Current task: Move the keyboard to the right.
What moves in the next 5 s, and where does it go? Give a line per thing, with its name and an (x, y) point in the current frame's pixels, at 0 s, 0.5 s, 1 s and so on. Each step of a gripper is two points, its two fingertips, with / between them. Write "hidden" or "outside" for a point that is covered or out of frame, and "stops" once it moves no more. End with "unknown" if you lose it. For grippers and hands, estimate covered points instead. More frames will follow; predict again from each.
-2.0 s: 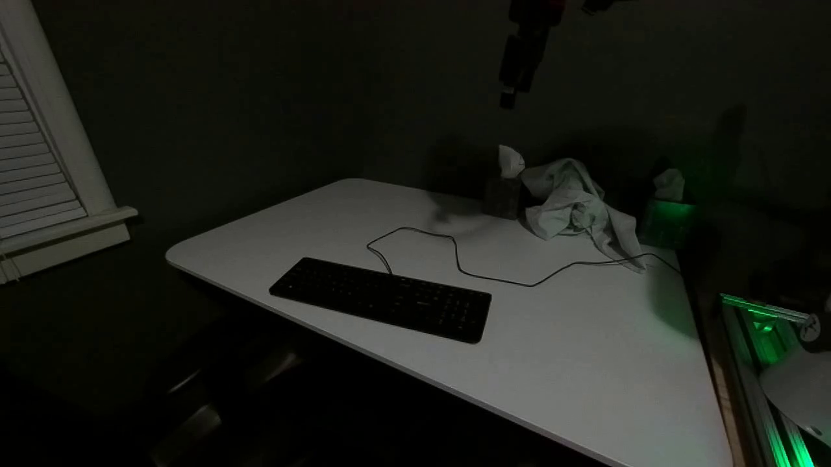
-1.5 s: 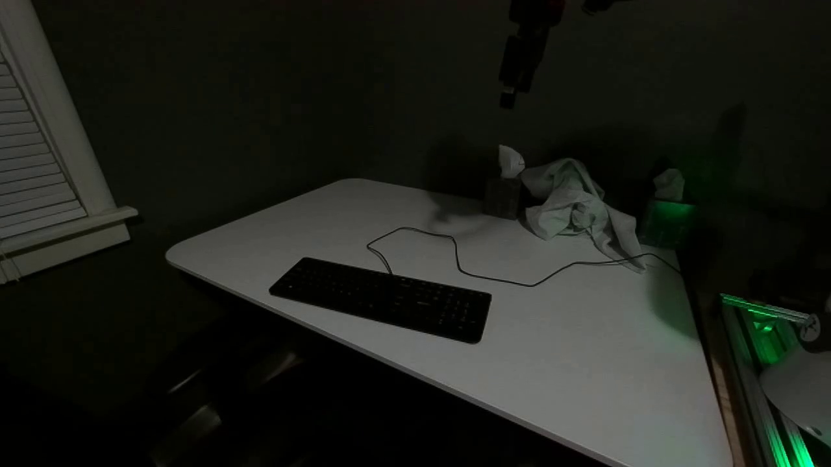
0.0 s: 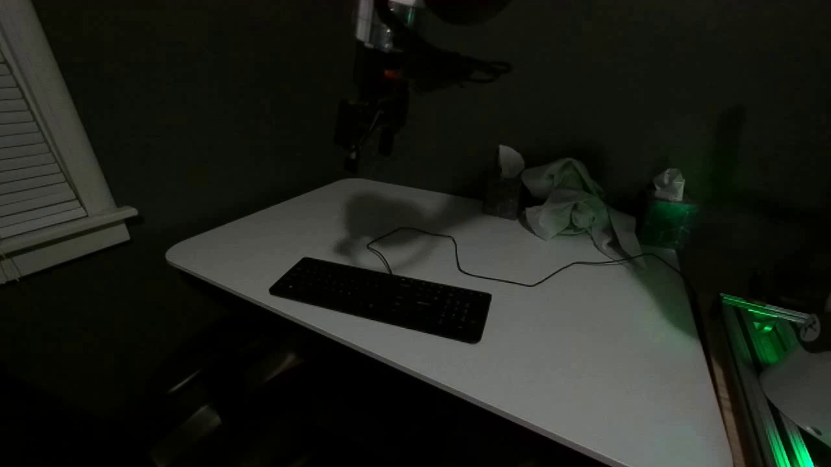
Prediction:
gripper: (384, 153)/(354, 170) (358, 179)/(321, 194) (359, 192)/(320, 207) (358, 191)/(319, 205) (348, 211)/(308, 225) (329, 236)/(291, 247) (328, 244)/(293, 254) (328, 254)/(292, 262) stops

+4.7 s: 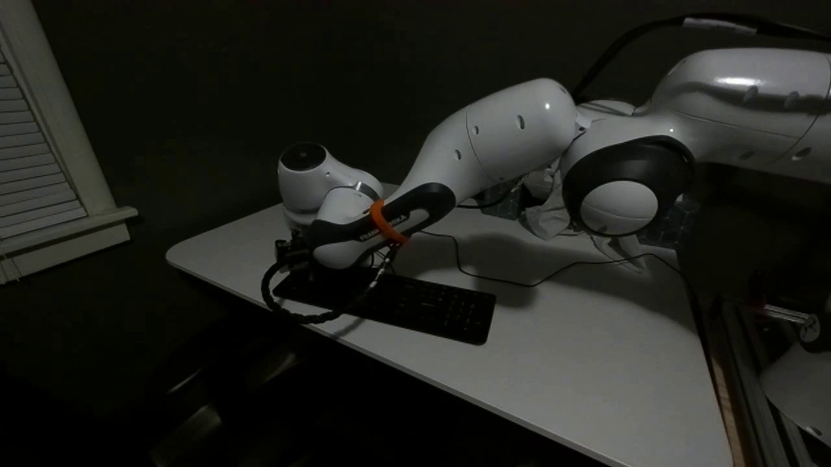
black wired keyboard: (390, 298) (395, 300) (403, 302) stops
gripper: (330, 256)/(294, 265) (335, 255)/(300, 267) (342, 254)/(308, 266) (359, 245)/(326, 257) (395, 250)/(365, 265) (387, 246)/(356, 260) (345, 238)/(310, 245) (336, 250)/(300, 258) (308, 251)/(276, 263) (308, 253)/(280, 267) (313, 252)/(285, 268)

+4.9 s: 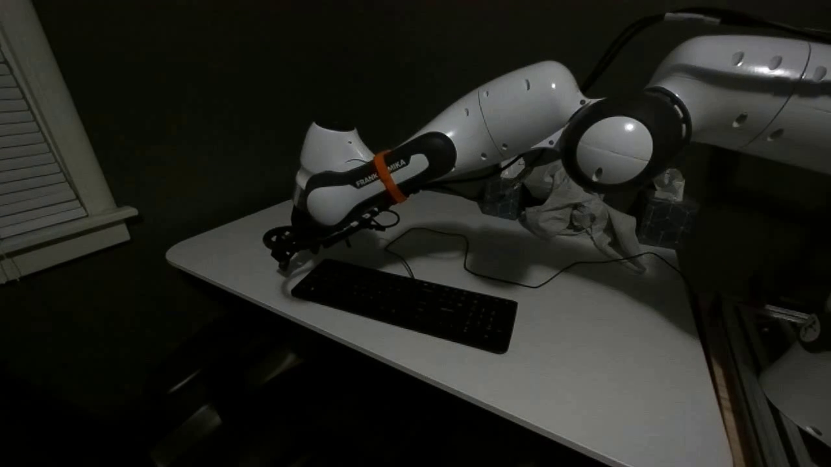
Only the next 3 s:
black wired keyboard: (408, 304) (408, 304) (410, 305) (426, 308) (446, 313) (467, 322) (470, 324)
gripper: (313, 252)/(285, 268) (319, 257)/(291, 275) (321, 258)/(294, 276) (338, 258)/(312, 277) (360, 258)/(335, 278) (377, 260)/(351, 280) (360, 249)/(328, 260)

